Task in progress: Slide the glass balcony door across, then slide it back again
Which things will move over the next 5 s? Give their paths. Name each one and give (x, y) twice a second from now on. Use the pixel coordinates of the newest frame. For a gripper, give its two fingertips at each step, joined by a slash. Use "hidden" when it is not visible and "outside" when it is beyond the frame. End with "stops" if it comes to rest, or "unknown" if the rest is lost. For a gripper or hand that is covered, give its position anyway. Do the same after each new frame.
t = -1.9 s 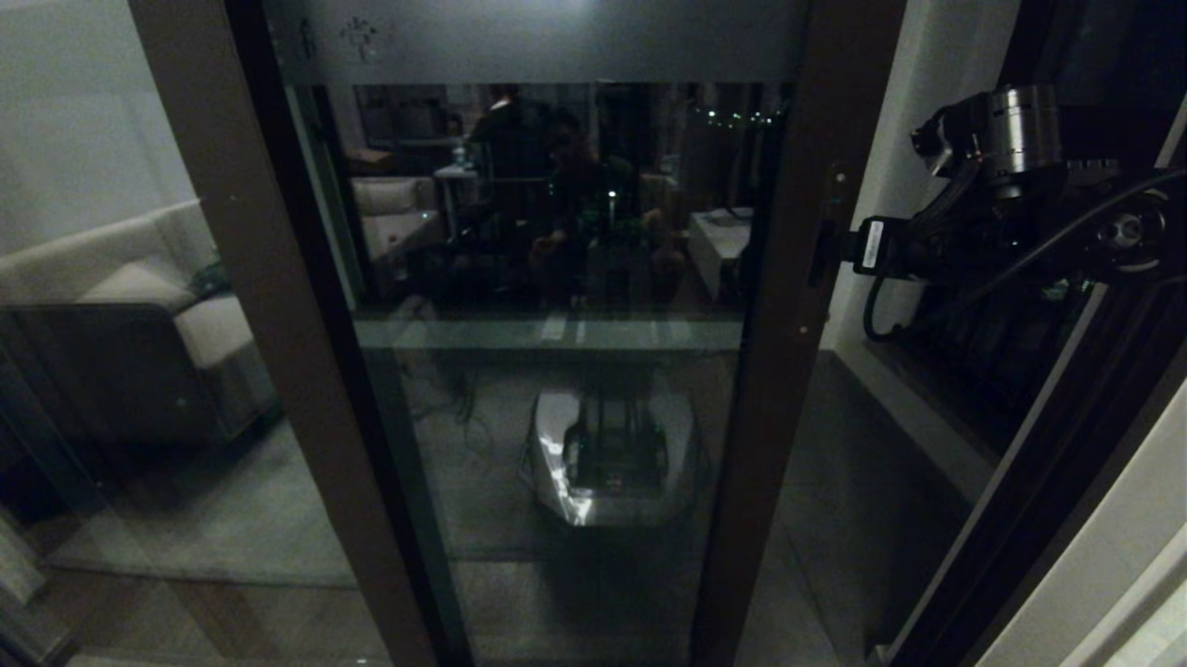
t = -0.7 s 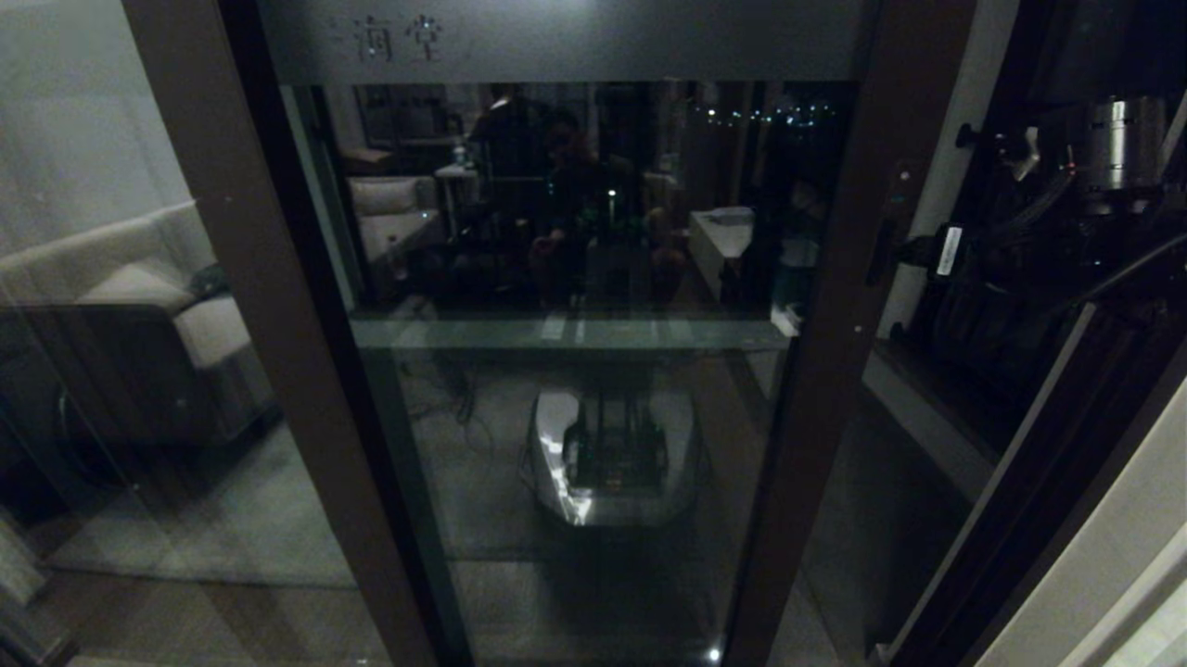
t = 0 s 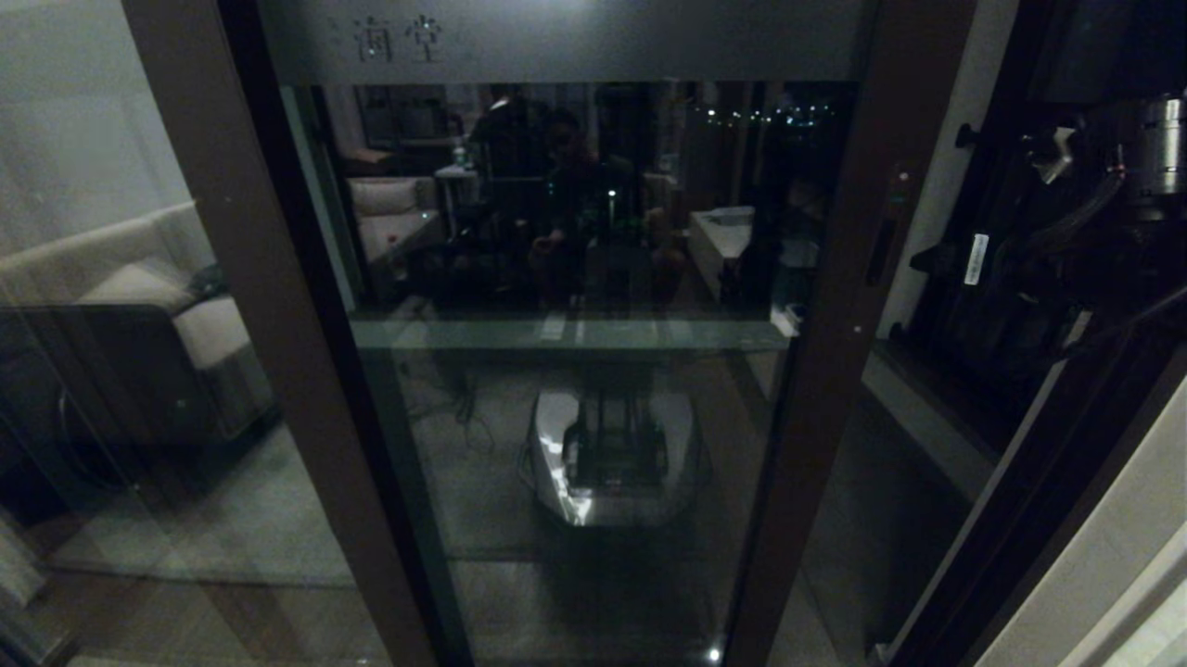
dark-framed sliding glass door: (603, 302) (603, 302) (603, 302) (607, 302) (611, 302) (626, 303) (641, 304) (651, 304) (660, 304) stops
black robot gripper: (911, 258)/(911, 265) (893, 252)/(893, 261) (879, 252)/(879, 261) (889, 251)/(889, 260) (898, 250)/(898, 260) (926, 249)/(925, 259) (957, 248)/(955, 258) (975, 252)/(974, 261) (992, 256)/(990, 265) (1001, 254)/(999, 263) (1010, 252)/(1008, 261)

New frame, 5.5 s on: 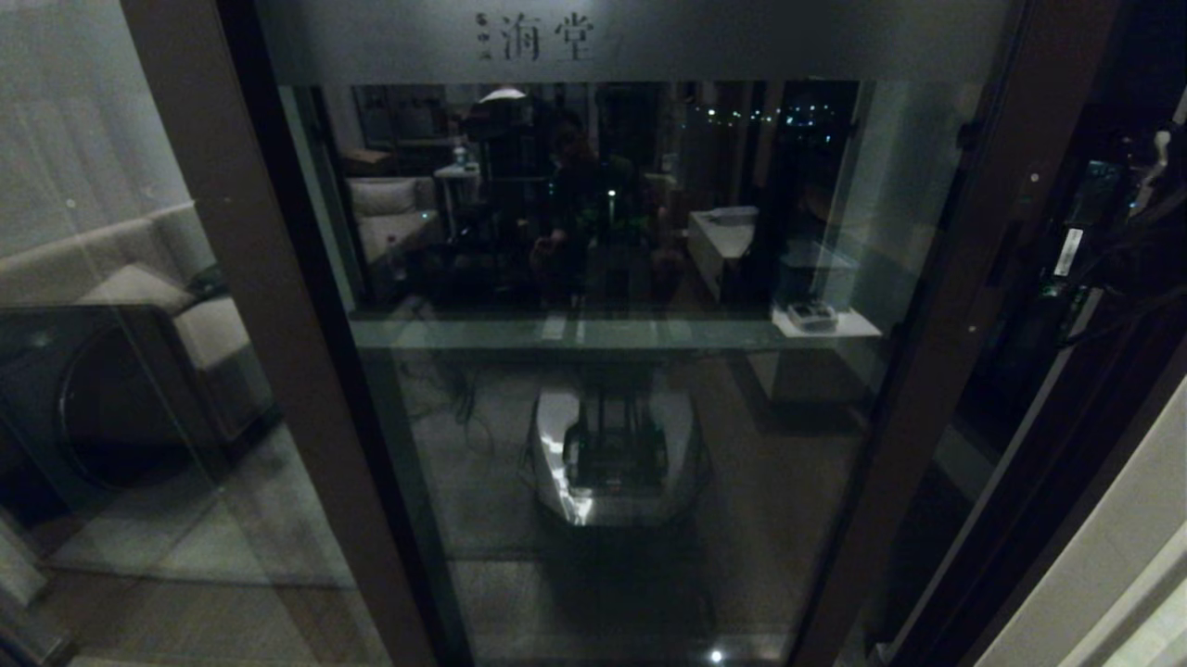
dark-framed sliding glass door: (668, 304) (668, 304) (669, 304) (670, 304) (670, 304) (676, 304) (684, 305) (692, 305) (700, 306) (706, 306) (711, 306)
black robot gripper: (1018, 250)/(1016, 259) (1014, 251)/(1012, 261) (1010, 253)/(1008, 262) (1007, 254)/(1005, 263) (1008, 254)/(1006, 263) (1016, 256)/(1014, 265) (1031, 258)/(1029, 267) (1046, 260)/(1044, 269) (1060, 261)/(1059, 271) (1071, 263)/(1069, 272) (1081, 263)/(1079, 272)

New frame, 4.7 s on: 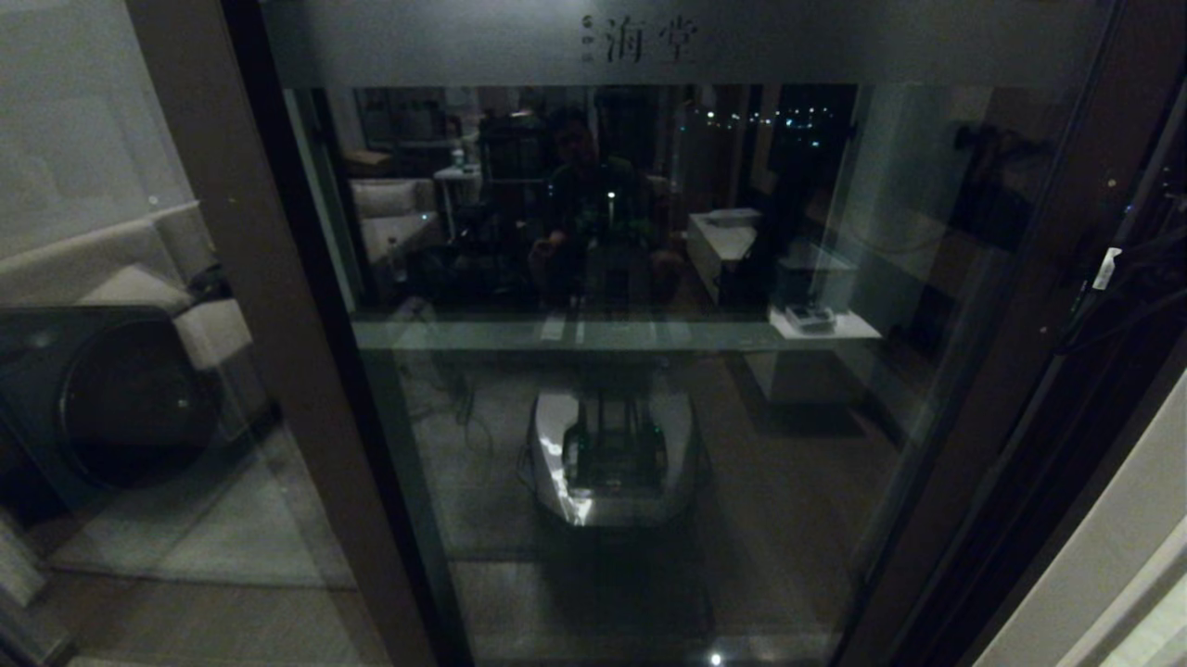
dark-framed sliding glass door: (709, 306) (714, 306) (716, 306) (722, 306) (730, 307) stops
black robot gripper: (1076, 263)/(1074, 272) (1086, 263)/(1084, 272) (1085, 261)/(1083, 271) (1098, 260)/(1096, 269) (1113, 258)/(1111, 267) (1124, 257)/(1122, 266) (1142, 247)/(1140, 257) (1154, 239)/(1152, 248) outside (1119, 239)/(1117, 249) (1107, 240)/(1106, 249)

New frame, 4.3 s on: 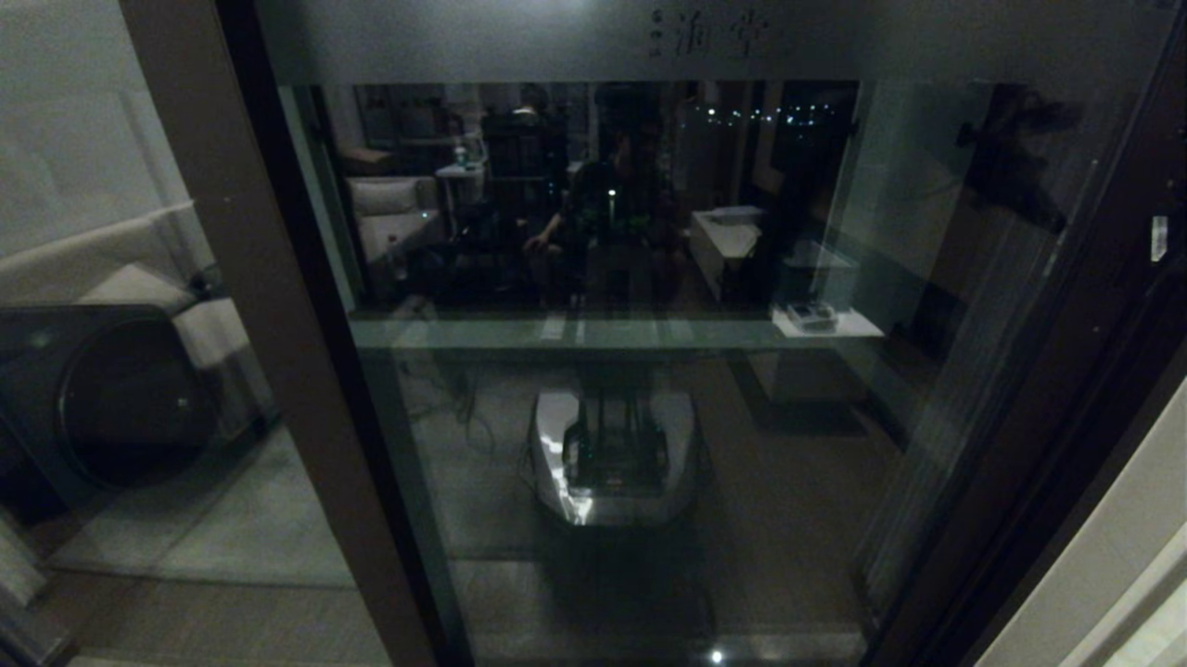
black robot gripper: (1124, 239)/(1122, 248) (1113, 240)/(1111, 249) (1101, 240)/(1100, 250) (1094, 241)/(1092, 250) (1099, 241)/(1097, 250) (1106, 242)/(1105, 251) (1112, 244)/(1110, 254) (1124, 244)/(1122, 253) (1139, 241)/(1137, 250) outside (1172, 233)/(1170, 243)

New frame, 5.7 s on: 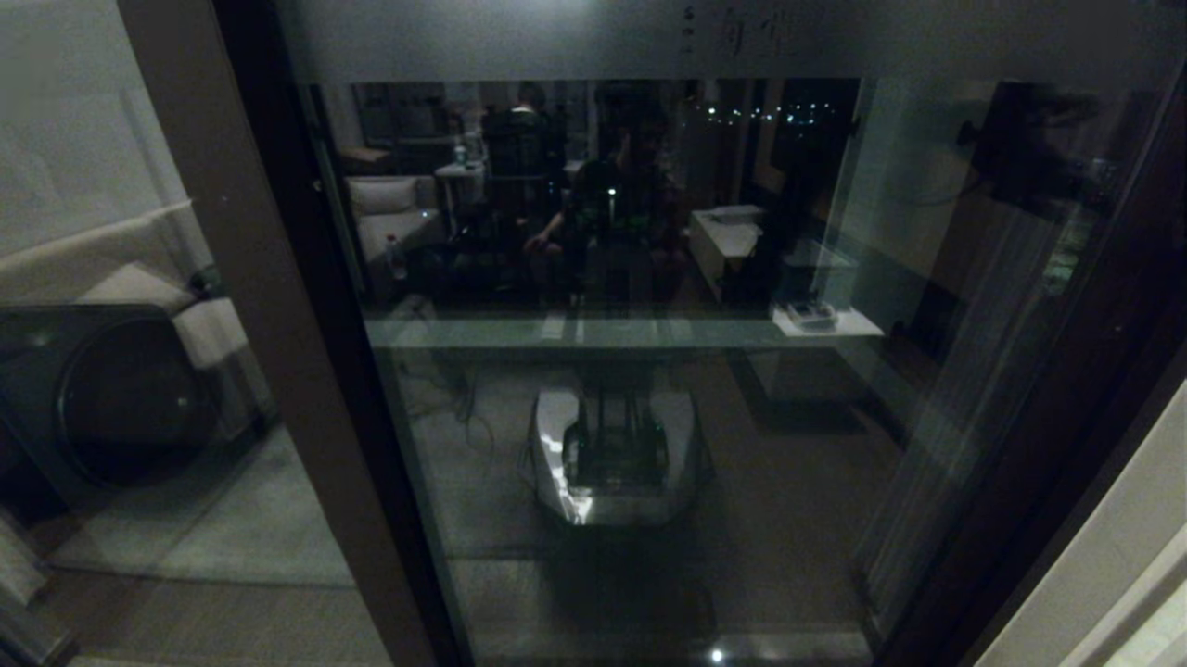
black robot gripper: (1159, 239)/(1157, 248) (1151, 242)/(1149, 252) (1137, 239)/(1135, 248) (1129, 238)/(1127, 247) (1121, 237)/(1119, 247) (1116, 237)/(1114, 246) (1112, 237)/(1110, 246) (1108, 238)/(1106, 247) (1100, 241)/(1098, 250) (1087, 243)/(1085, 252) (1078, 243)/(1077, 252)

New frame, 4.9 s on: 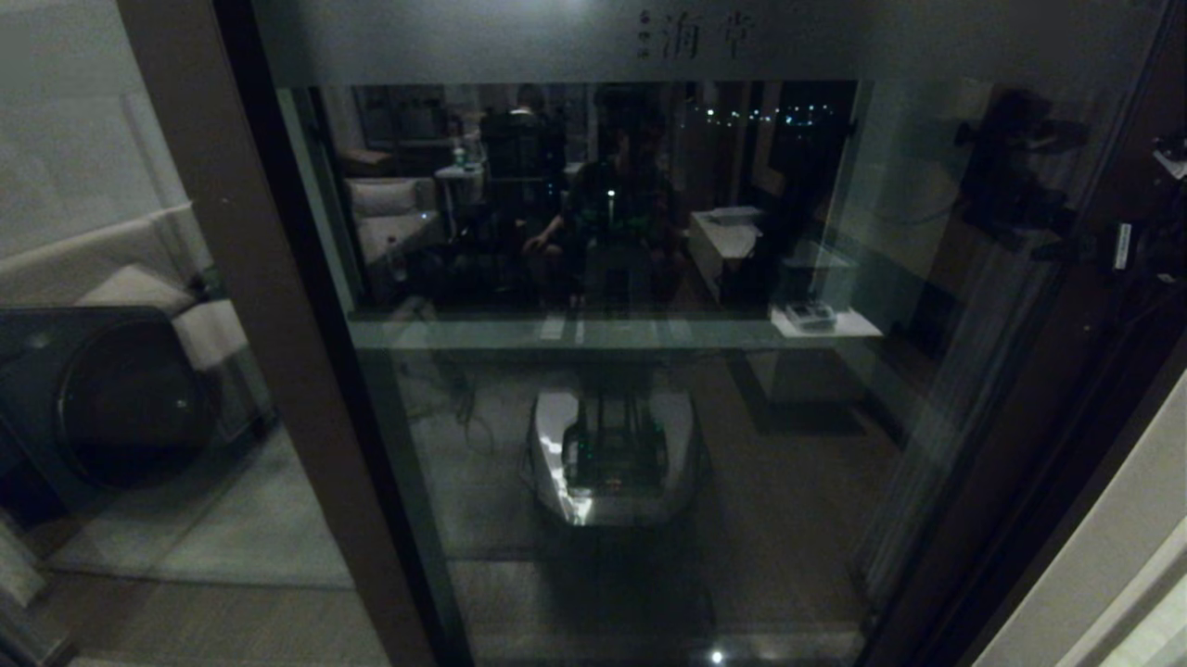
dark-framed sliding glass door: (729, 308) (722, 307) (716, 306) (710, 306) (704, 306) (698, 306) stops
black robot gripper: (1079, 243)/(1078, 252) (1067, 245)/(1065, 254) (1053, 248)/(1052, 257) (1040, 250)/(1038, 260) (1027, 253)/(1026, 262) (1014, 256)/(1012, 265) (1003, 256)/(1001, 266) (1031, 240)/(1029, 249) (1100, 211)/(1098, 221) (1146, 196)/(1144, 206) (1124, 196)/(1122, 206)

